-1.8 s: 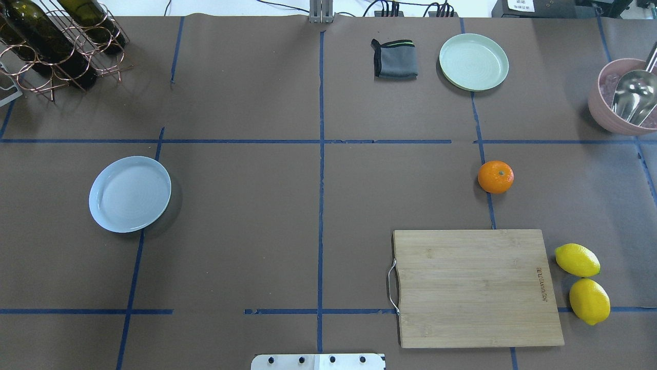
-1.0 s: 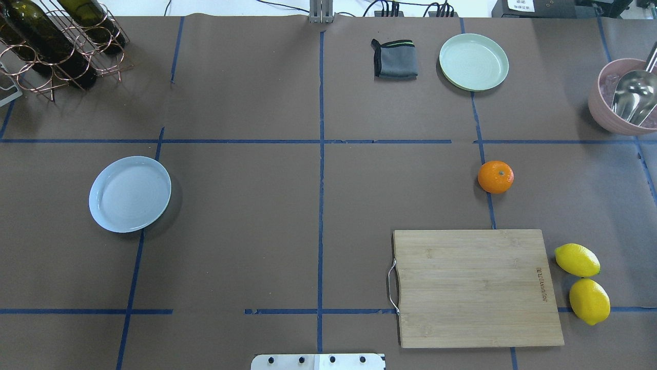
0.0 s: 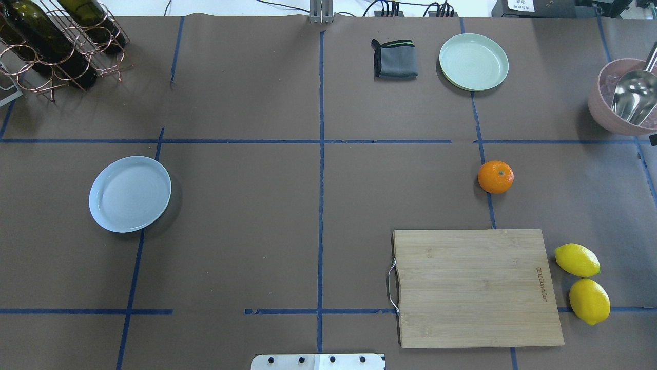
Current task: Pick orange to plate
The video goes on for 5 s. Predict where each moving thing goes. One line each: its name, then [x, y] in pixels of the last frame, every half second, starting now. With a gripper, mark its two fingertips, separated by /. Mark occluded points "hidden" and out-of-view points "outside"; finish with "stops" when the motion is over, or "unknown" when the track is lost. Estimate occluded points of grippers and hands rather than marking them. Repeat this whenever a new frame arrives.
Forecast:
light blue plate: [130, 194] [130, 194] [130, 194] [131, 194] [132, 193] [143, 186] [172, 168] [218, 151] [291, 158] [325, 172] [325, 175]
robot's left gripper: outside outside [19, 163]/[44, 164] [73, 181]/[95, 181] [89, 184]/[105, 183] [101, 184]/[103, 184] [115, 176]/[116, 176] [177, 145]/[178, 145] [272, 161]/[273, 160] [288, 173]/[289, 173] [285, 174]/[294, 173]

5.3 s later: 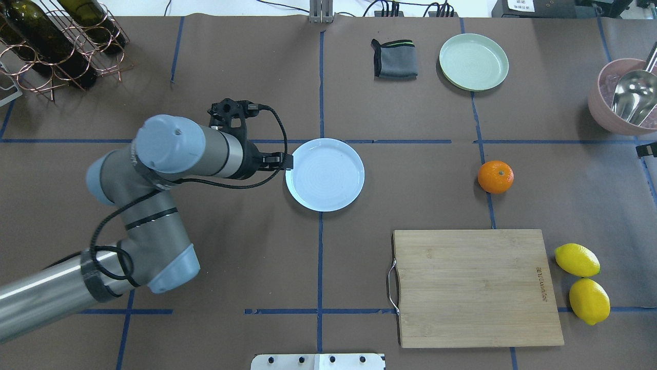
robot's left gripper: [262, 168]/[290, 167] [148, 121]/[184, 134] outside/[6, 114] outside outside stops
robot's right gripper: [642, 151]/outside [635, 145]/outside [630, 147]/outside [607, 135]/[641, 126] [547, 132]/[582, 123] [486, 153]/[522, 146] [476, 168]/[512, 161] [477, 176]/[512, 168] [478, 178]/[514, 170] [476, 179]/[511, 171] [466, 175]/[496, 167]

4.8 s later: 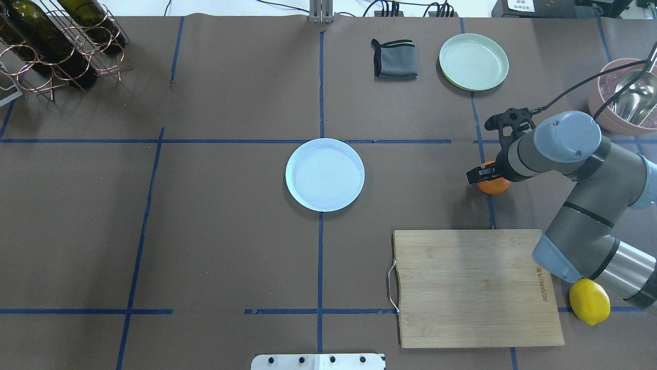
orange: [493, 178] [466, 173] [364, 161] [349, 165] [335, 169] [325, 172] stops
robot's right gripper: [472, 178]/[504, 170] [436, 167]/[468, 161] [345, 155]/[378, 154] [318, 156]/[348, 157] [314, 166]/[343, 167] [308, 164]/[344, 165] [330, 120]/[369, 121] [456, 65]/[494, 58] [610, 66]/[645, 54] outside outside

